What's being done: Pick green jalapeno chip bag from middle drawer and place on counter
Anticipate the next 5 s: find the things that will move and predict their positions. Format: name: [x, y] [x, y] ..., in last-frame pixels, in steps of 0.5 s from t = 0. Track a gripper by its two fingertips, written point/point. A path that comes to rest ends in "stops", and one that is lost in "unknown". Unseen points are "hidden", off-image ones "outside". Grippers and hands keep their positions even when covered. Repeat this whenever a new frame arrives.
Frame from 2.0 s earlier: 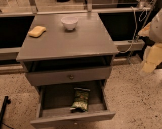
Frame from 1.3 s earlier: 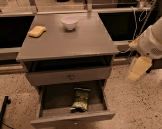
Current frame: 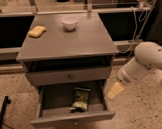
robot gripper: [109, 98]/[119, 79] [100, 100]/[111, 88] [95, 100]/[108, 91] [91, 101]/[105, 94] [86, 99]/[103, 98] [82, 98]/[100, 101] [80, 98]/[98, 102] [76, 100]/[94, 104] [74, 100]/[91, 106] [74, 101]/[88, 106] [76, 103]/[85, 106]

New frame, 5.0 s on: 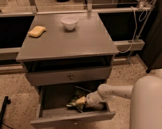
green jalapeno chip bag: [79, 99] [79, 98] [80, 99] [84, 93] [87, 88] [94, 74] [103, 59] [102, 47] [100, 36] [91, 36] [82, 36]
robot gripper: [76, 103]/[85, 106] [79, 104]/[82, 105] [83, 103]/[85, 104] [87, 96]/[88, 98] [91, 89]/[92, 92] [99, 75]/[100, 77] [108, 58]/[109, 60] [105, 42]/[106, 45] [102, 27]/[104, 30] [92, 32]/[94, 34] [82, 37]/[84, 38]

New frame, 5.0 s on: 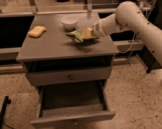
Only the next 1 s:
green jalapeno chip bag: [82, 36] [84, 37] [86, 38]
robot gripper: [82, 37]/[84, 38] [78, 33]/[88, 35] [75, 30]/[93, 32]

